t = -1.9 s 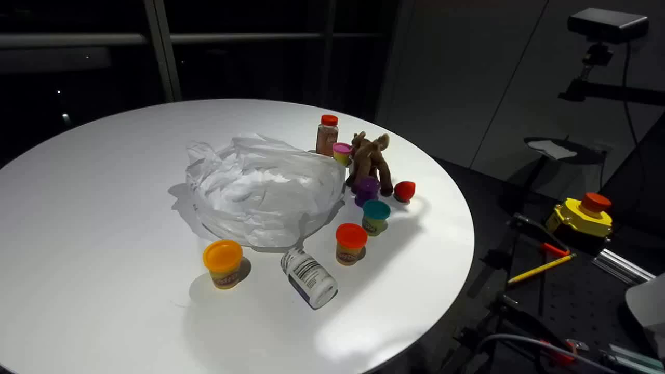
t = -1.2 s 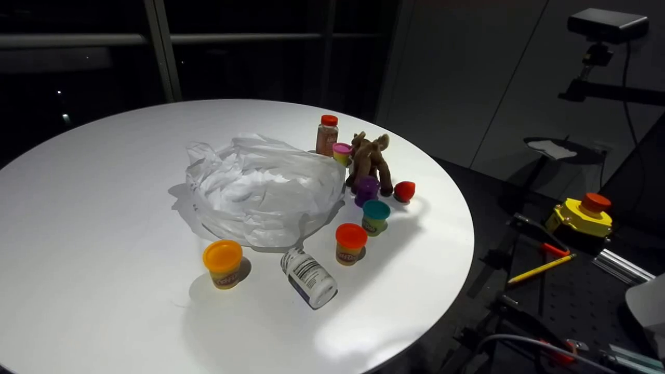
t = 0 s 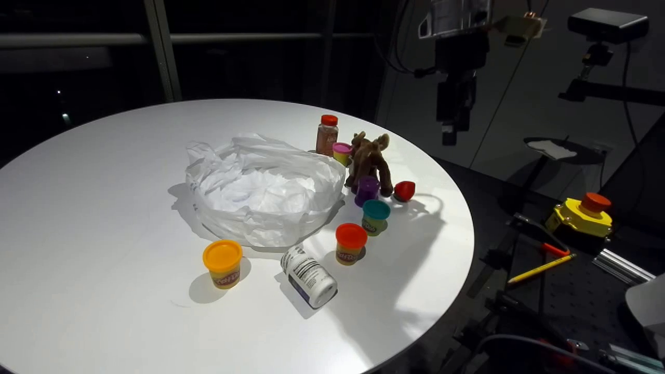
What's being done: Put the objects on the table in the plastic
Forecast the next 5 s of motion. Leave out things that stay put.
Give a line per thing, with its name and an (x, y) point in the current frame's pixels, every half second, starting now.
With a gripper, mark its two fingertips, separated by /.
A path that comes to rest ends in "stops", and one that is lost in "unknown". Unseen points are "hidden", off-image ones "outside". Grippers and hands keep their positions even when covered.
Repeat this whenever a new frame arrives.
red toy strawberry: (404, 191) (404, 191) (404, 191) (404, 191) (411, 182) (417, 156) (371, 118) (310, 143) (270, 171) (243, 175) (238, 175)
gripper: (462, 130)/(451, 144) (430, 173)/(415, 188) (421, 180)/(404, 195) (419, 182)/(401, 198) (417, 190)/(407, 199) (426, 166)/(414, 173) (383, 121)/(366, 124) (317, 150)/(299, 153) (280, 173)/(258, 174) (276, 155)/(235, 155) (314, 146)/(269, 147)

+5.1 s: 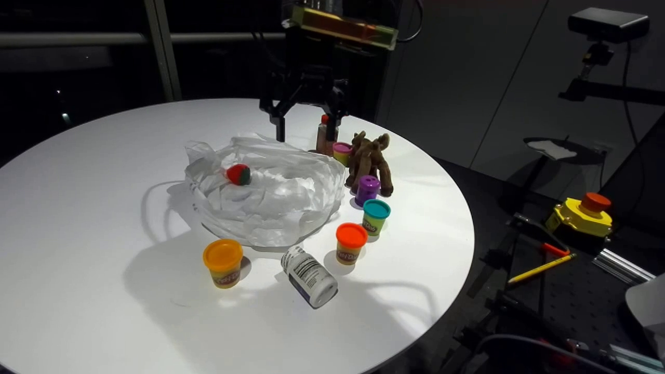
purple plastic shaker: (367, 191) (367, 191) (367, 191) (367, 191) (367, 191) (369, 191) (358, 172) (342, 144) (319, 140) (289, 158) (274, 160)
gripper: (329, 141)/(284, 142) (395, 149)/(353, 149) (421, 169)/(382, 168) (407, 172)/(369, 170) (395, 180)/(358, 179) (383, 188)/(357, 188) (377, 188)/(357, 187) (364, 143)/(342, 141) (325, 134)/(302, 132) (298, 158)/(276, 158) (285, 157)/(264, 157)

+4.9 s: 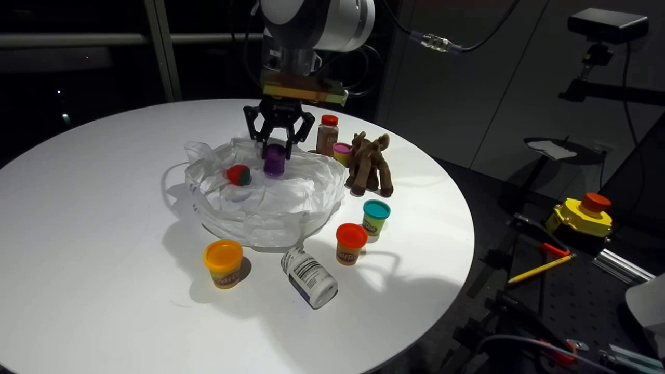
Play-Doh tub with teal lid: (375, 217) (375, 217) (375, 217) (375, 217) (375, 217) (375, 217) (375, 217) (375, 217) (375, 217) (372, 191) (337, 148)
gripper: (286, 158)/(265, 157) (290, 152)/(254, 152) (307, 144)/(265, 144) (363, 143)/(319, 146) (412, 176)/(372, 187) (402, 185)/(364, 192) (398, 202)/(361, 208) (395, 215)/(358, 223) (386, 222)/(366, 226) (386, 197)/(367, 201) (350, 150)/(330, 151)

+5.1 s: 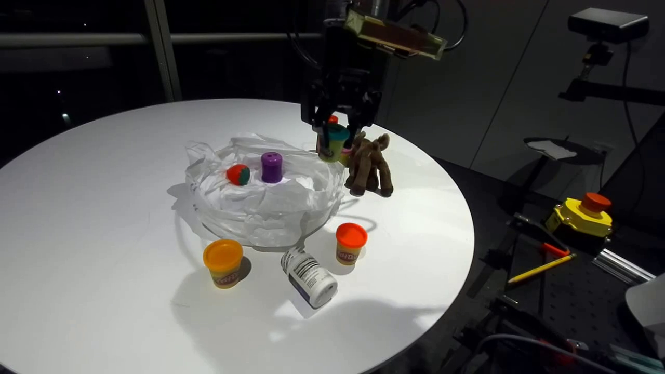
Play-Doh tub with teal lid: (332, 142) (315, 177) (295, 184) stops
Play-Doh tub with red lid: (350, 243) (350, 243) (350, 243) (350, 243) (350, 243) (350, 243) (350, 243) (350, 243) (350, 243) (351, 243) (342, 226)
gripper: (346, 150)/(326, 150) (327, 187)/(307, 189) (306, 191)/(287, 193) (320, 157)/(286, 158) (347, 129)/(307, 129) (379, 156)/(341, 164) (386, 201)/(350, 222) (382, 228)/(348, 255) (375, 229)/(343, 258) (366, 237)/(346, 254) (358, 225)/(338, 240)

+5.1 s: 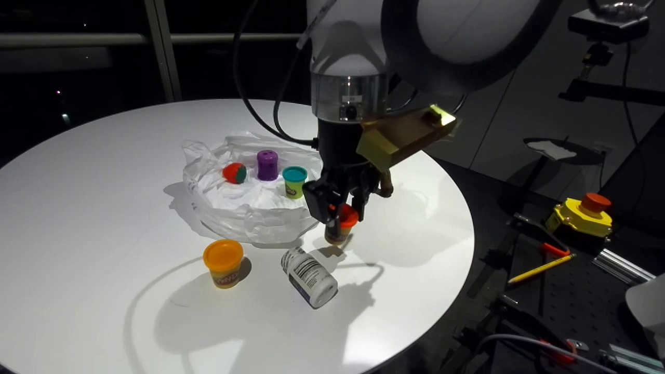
Play-Doh tub with red lid: (341, 223) (317, 171) (291, 157) (268, 166) (261, 178) stops
gripper: (355, 219)/(335, 233) (333, 168)/(310, 179) (306, 156)/(281, 164) (281, 166)/(257, 173) (276, 181)/(254, 189) (271, 166)/(229, 181) (269, 140)/(213, 158) (297, 197)/(241, 231) (275, 230)/(218, 266) (261, 244)/(206, 277) (248, 249)/(197, 277)

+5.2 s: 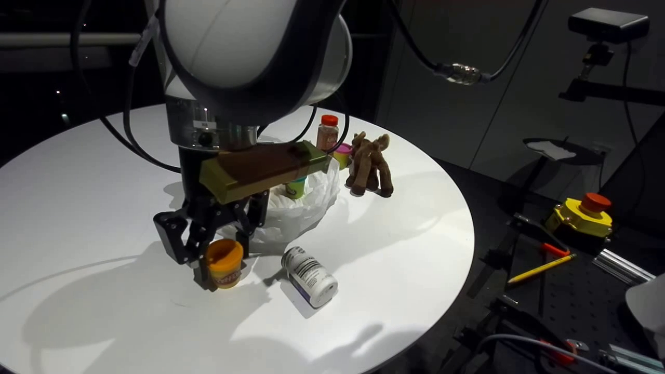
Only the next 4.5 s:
Play-Doh tub with orange lid: (223, 263) (218, 262) (196, 197) (234, 181) (268, 168) (277, 175) (289, 189) (285, 196) stops
gripper: (242, 255)/(203, 277) (233, 259)/(201, 277) (212, 197)/(176, 208) (250, 156)/(222, 161) (281, 169)/(256, 173) (288, 175)/(264, 180) (300, 187)/(277, 193) (298, 184)/(273, 190) (297, 168)/(253, 173) (328, 172)/(277, 183)

